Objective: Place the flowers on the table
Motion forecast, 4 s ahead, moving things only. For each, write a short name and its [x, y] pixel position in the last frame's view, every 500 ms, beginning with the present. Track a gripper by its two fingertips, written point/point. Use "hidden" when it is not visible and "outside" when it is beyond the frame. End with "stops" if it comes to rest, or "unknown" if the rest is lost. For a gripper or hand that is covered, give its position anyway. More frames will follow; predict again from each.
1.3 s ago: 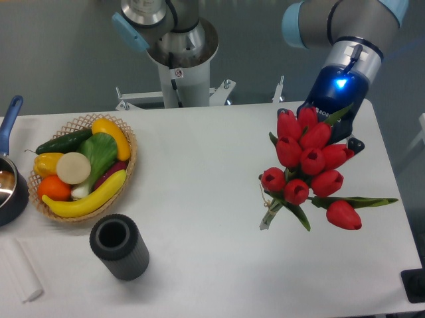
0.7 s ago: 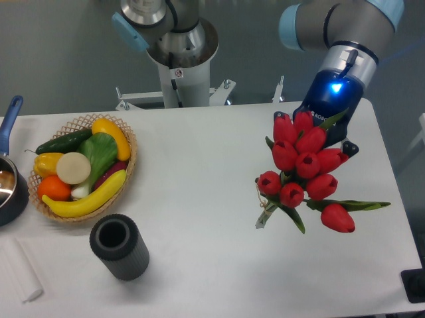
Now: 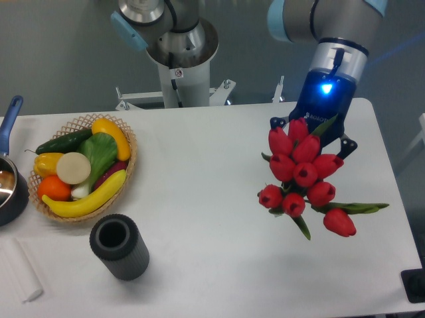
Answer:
red tulip bouquet: [306, 177] [294, 200] [270, 214] [250, 226] [237, 235] [231, 239] stops
gripper: [303, 193]/[284, 186] [301, 203]/[283, 199] [281, 209]/[266, 203] [262, 219]/[251, 212] [246, 233]/[236, 224] [241, 239]/[229, 229] [247, 233]/[220, 211] [279, 201]/[245, 182] [306, 159]/[277, 132]

